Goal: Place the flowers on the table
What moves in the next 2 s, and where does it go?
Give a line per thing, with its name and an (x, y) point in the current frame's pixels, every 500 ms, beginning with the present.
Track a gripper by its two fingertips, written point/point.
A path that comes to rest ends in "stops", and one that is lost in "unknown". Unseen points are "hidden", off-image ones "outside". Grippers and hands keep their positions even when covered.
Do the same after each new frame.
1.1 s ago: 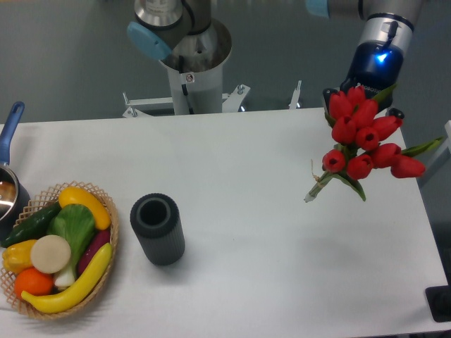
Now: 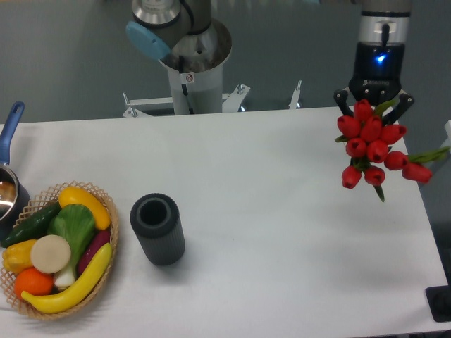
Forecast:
red tulip bouquet: (375, 146) (336, 176) (318, 221) (307, 247) (307, 249)
gripper: (374, 142)/(364, 141) (346, 155)/(338, 154) (324, 204)/(319, 202) (326, 239)/(302, 227) (368, 226)/(326, 211)

